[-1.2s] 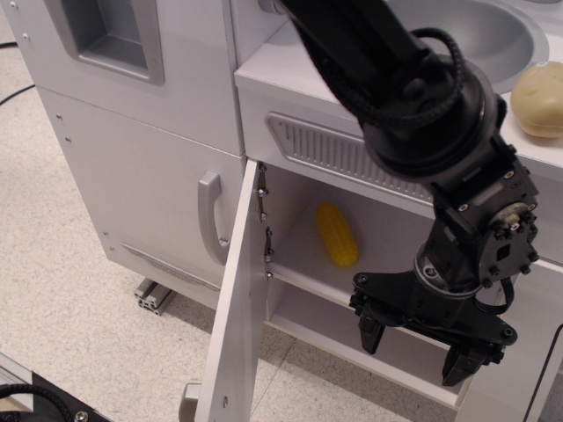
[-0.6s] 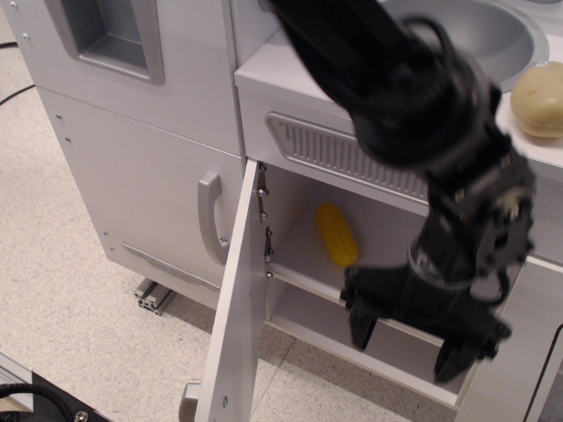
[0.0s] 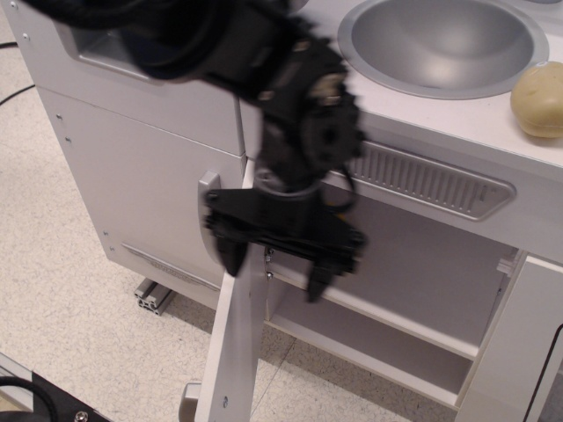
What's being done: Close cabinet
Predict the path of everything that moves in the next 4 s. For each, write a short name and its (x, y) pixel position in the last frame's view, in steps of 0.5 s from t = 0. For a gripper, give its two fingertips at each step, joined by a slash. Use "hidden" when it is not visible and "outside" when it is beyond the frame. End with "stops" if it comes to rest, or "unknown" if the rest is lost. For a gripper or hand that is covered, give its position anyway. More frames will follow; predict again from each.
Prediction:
white cabinet door: (235, 329) (241, 330) (284, 326) (325, 317) (333, 313) (337, 309) (354, 289) (371, 269) (375, 266)
black robot gripper: (232, 276)/(311, 302) (212, 283)/(285, 303) (260, 297)/(335, 310) (277, 319)/(352, 338) (245, 350)/(319, 385) (237, 372)/(302, 408) (289, 351)/(355, 377) (341, 330)/(408, 346) (340, 345)/(408, 364)

